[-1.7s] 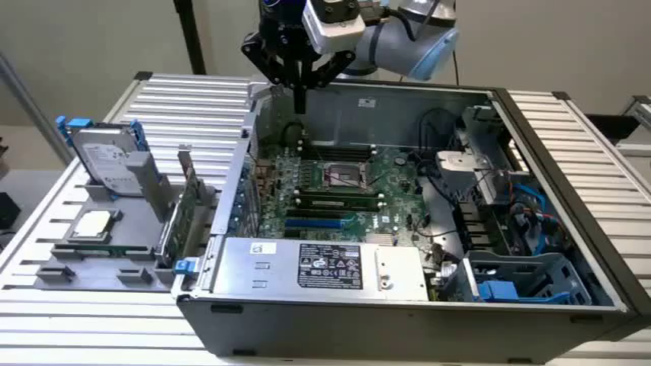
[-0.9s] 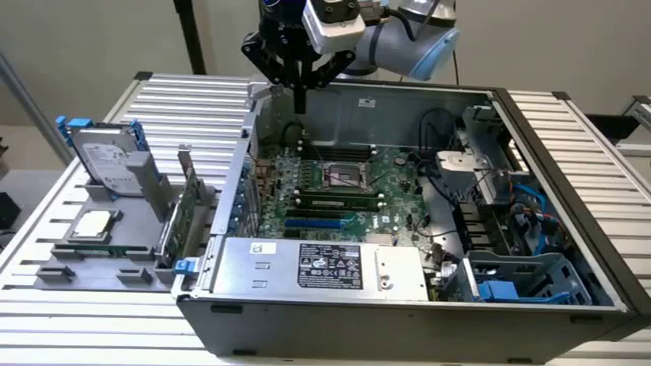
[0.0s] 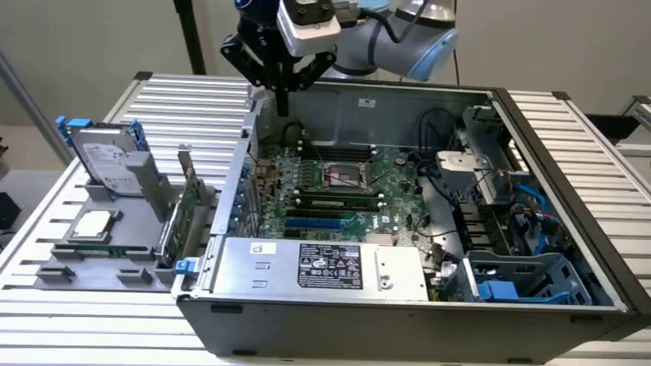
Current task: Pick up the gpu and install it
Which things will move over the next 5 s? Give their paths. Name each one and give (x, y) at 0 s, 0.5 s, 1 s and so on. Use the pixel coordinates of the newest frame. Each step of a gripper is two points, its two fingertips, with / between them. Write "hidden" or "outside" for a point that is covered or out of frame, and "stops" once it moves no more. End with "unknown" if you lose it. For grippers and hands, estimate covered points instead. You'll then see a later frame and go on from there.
gripper: (283, 112)/(283, 112) (265, 115)/(265, 115) (246, 117)/(246, 117) (230, 122)/(230, 122) (213, 126)/(213, 126) (197, 132)/(197, 132) (182, 138)/(182, 138) (167, 145)/(167, 145) (157, 152)/(157, 152) stops

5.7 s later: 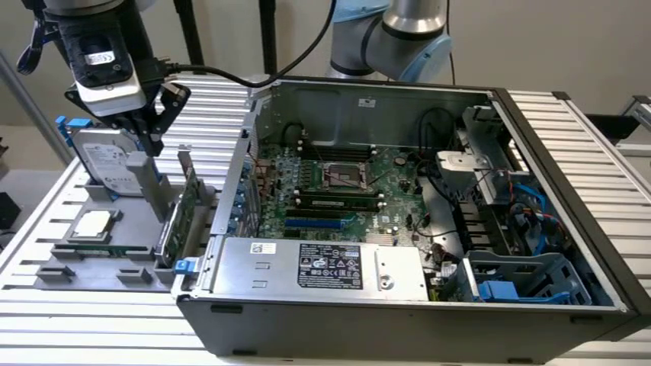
gripper: (176, 149)/(131, 146) (187, 147)/(118, 143) (186, 149)/(118, 145) (183, 154)/(115, 150) (183, 162)/(116, 157) (185, 168)/(119, 163) (187, 173)/(122, 168) (190, 178)/(125, 174) (192, 183)/(129, 178) (195, 188)/(132, 183) (197, 192)/(135, 188)

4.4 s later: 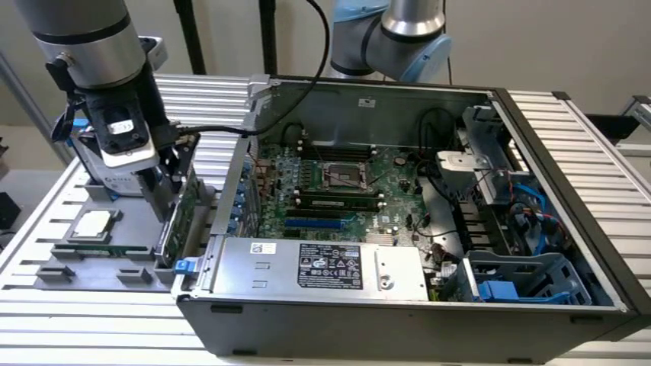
gripper: (194, 187)/(131, 182) (196, 191)/(135, 187) (199, 196)/(138, 191) (200, 200)/(140, 196) (201, 205)/(142, 201) (203, 209)/(144, 205) stops

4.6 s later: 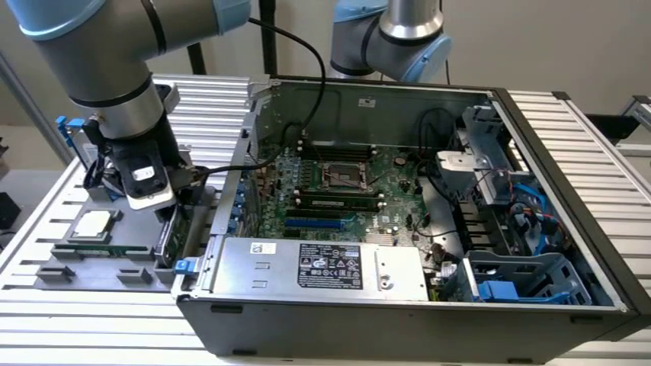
gripper: (203, 213)/(146, 209) (203, 213)/(146, 209) (203, 212)/(145, 208) (203, 212)/(145, 208) (203, 212)/(145, 208) (203, 212)/(145, 209) (177, 216)/(177, 216) stops

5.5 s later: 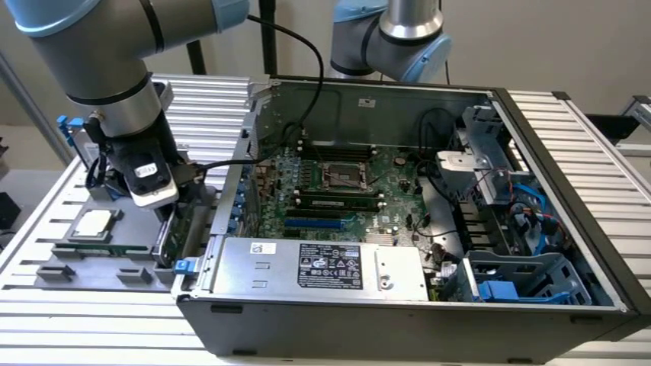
green graphics card: (176, 217) (175, 214) (173, 210) (170, 205) (166, 198) (161, 190) (156, 181) (152, 169) (151, 157) (161, 141) (171, 126)
gripper: (175, 215)/(175, 215) (174, 213)/(174, 213) (172, 208)/(172, 208) (169, 201)/(169, 201) (164, 190)/(164, 190) (159, 179)/(159, 179) (154, 166)/(154, 166) (148, 153)/(148, 153) (147, 138)/(147, 138) (156, 123)/(156, 123) (169, 106)/(169, 106)

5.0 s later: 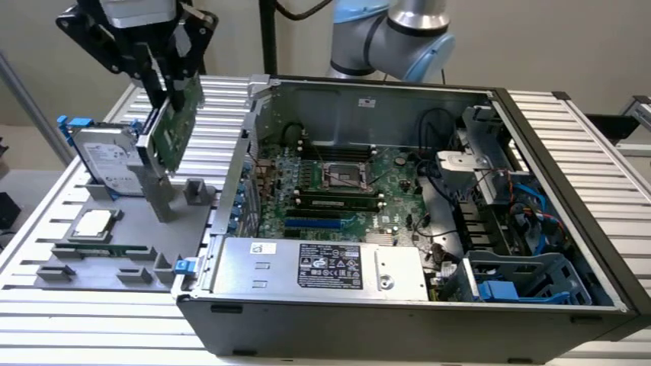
green graphics card: (171, 126) (186, 114) (204, 107) (225, 106) (246, 109) (267, 113) (287, 118) (308, 123) (328, 127) (349, 132) (351, 135)
gripper: (169, 106)/(169, 106) (185, 90)/(185, 90) (204, 83)/(204, 83) (226, 83)/(226, 83) (248, 84)/(248, 84) (271, 89)/(271, 89) (293, 97)/(293, 97) (314, 103)/(314, 103) (338, 108)/(338, 108) (348, 113)/(348, 113) (351, 118)/(351, 118)

